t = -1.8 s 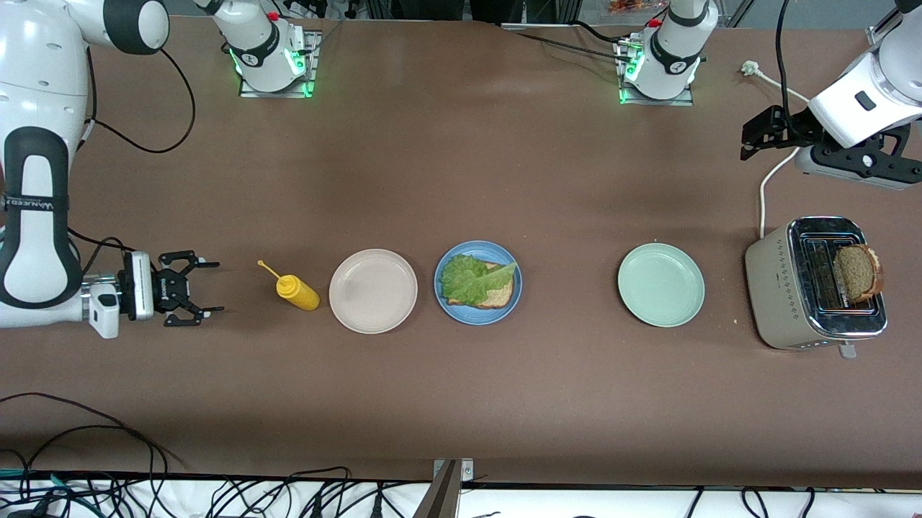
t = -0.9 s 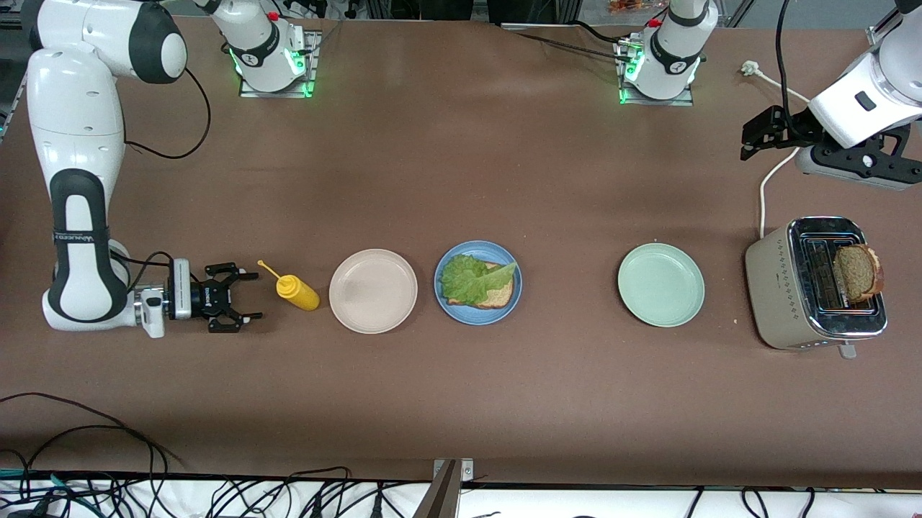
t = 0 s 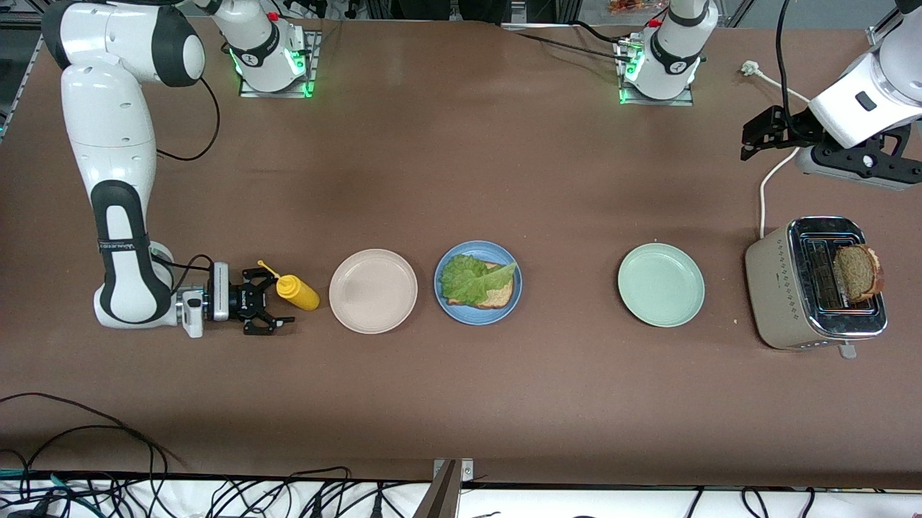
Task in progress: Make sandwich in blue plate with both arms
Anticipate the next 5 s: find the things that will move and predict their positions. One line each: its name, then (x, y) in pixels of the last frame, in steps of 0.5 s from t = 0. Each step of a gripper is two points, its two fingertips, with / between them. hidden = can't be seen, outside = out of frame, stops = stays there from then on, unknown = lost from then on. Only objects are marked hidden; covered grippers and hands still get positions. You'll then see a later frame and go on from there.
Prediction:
yellow mustard bottle: (297, 292) (299, 295) (301, 299) (301, 301) (298, 302) (321, 296) (365, 283) (412, 260) (422, 243) (418, 240) (415, 247)
robot's right gripper: (294, 317)/(291, 281) (304, 322)/(303, 286) (312, 323)/(312, 293) (320, 318)/(320, 302) (300, 310)/(300, 296) (307, 298)/(308, 285) (342, 281)/(345, 269) (364, 254)/(369, 241) (389, 235)/(394, 224) (399, 239)/(403, 229) (393, 246)/(398, 235)

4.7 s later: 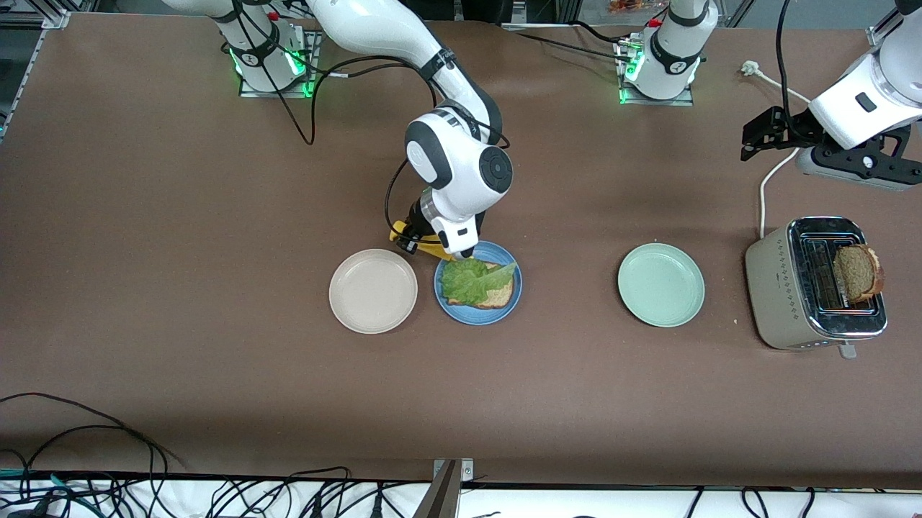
yellow mustard bottle: (418, 242) (412, 252) (395, 276) (393, 282) (391, 288) (383, 292) (353, 291) (323, 289) (301, 283) (287, 279) (291, 283)
robot's right gripper: (396, 242)/(400, 231) (390, 252)/(394, 241) (372, 276)/(376, 265) (358, 292)/(362, 281) (348, 302)/(351, 291) (341, 287)/(346, 275) (328, 290)/(332, 277) (310, 290)/(312, 277) (294, 286)/(293, 273) (294, 288)/(290, 276) (303, 295)/(299, 283)

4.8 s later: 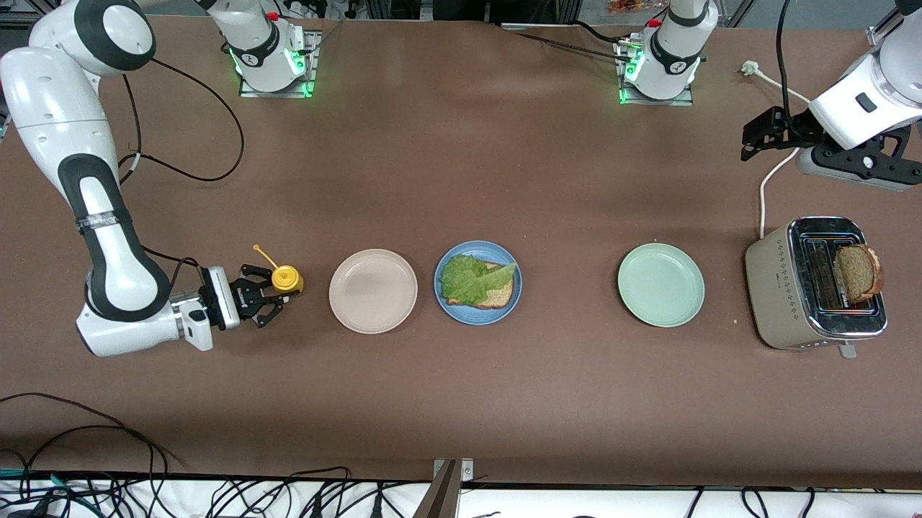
robot's right gripper: (297, 290)/(294, 279) (308, 303)/(305, 292) (311, 302)/(309, 294) (312, 304)/(309, 294) (308, 318)/(300, 286) (296, 319)/(288, 285) (283, 313)/(274, 280) (250, 316)/(242, 280) (225, 316)/(218, 276) (204, 309)/(202, 266) (181, 295)/(188, 250)

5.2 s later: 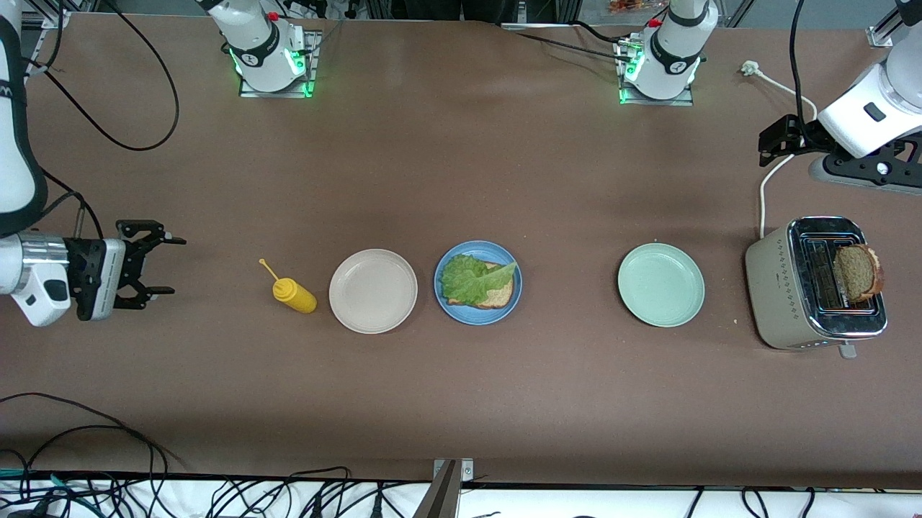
toasted bread slice: (857, 273) (857, 273) (857, 273) (857, 273) (857, 273) (856, 273) (858, 270) (852, 256) (785, 244) (680, 235) (575, 226)
robot's left gripper: (765, 161)/(826, 170) (807, 180)/(868, 192) (849, 217)/(907, 230) (863, 250)/(915, 258) (854, 264)/(900, 266) (856, 268)/(875, 268) (864, 267)/(871, 267) (875, 246)/(880, 246) (836, 224)/(841, 225) (701, 215)/(706, 217) (590, 218)/(593, 220)
robot's right gripper: (172, 288)/(183, 243) (149, 255)/(179, 219) (137, 225)/(179, 197) (128, 205)/(176, 183) (130, 201)/(183, 185) (116, 197)/(170, 183) (106, 195)/(162, 183) (87, 189)/(145, 178) (81, 184)/(140, 176) (98, 191)/(155, 184) (103, 196)/(160, 188)

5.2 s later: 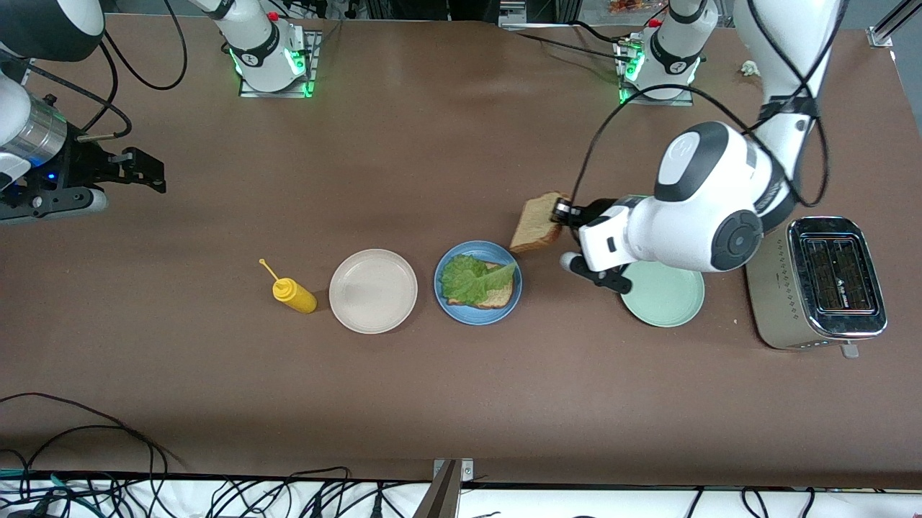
toasted bread slice: (539, 223) (483, 236) (476, 258) (477, 264) (481, 267) stops
robot's left gripper: (554, 215)/(558, 217) (497, 236)/(499, 237) (491, 255)/(494, 256) (495, 261)/(498, 263) (492, 260)/(510, 273) (506, 264)/(531, 284) (544, 263)/(577, 284) (630, 238)/(673, 259) (704, 188)/(762, 205) (757, 153)/(822, 164) (756, 154)/(819, 164)
robot's right gripper: (103, 196)/(160, 188) (104, 196)/(160, 188) (103, 196)/(159, 188) (102, 196)/(159, 188) (102, 196)/(158, 188) (102, 196)/(159, 189) (102, 197)/(159, 189) (101, 200)/(158, 192) (89, 199)/(146, 193) (73, 196)/(133, 194) (72, 196)/(132, 195)

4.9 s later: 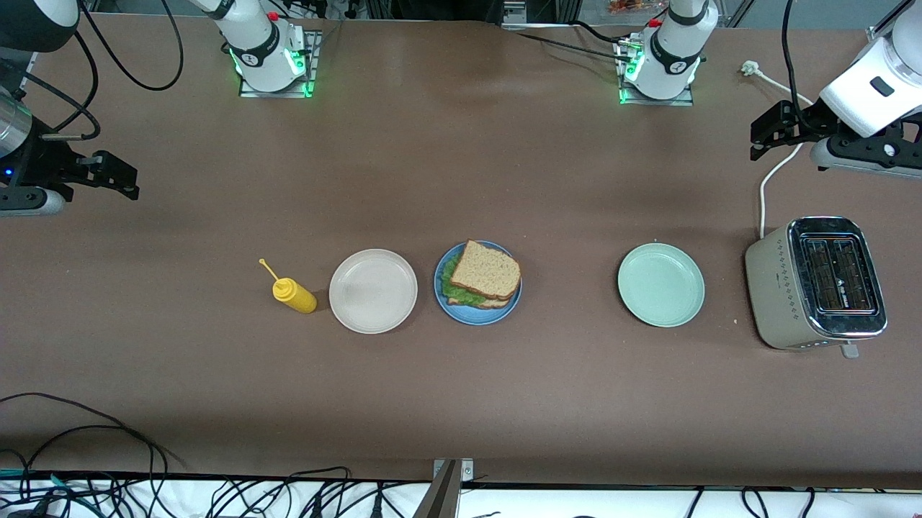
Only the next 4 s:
robot's right gripper: (72, 196)/(133, 195) (68, 195)/(129, 194) (76, 191)/(133, 192) (78, 183)/(135, 183) (74, 180)/(132, 180) (62, 175)/(120, 177) stops

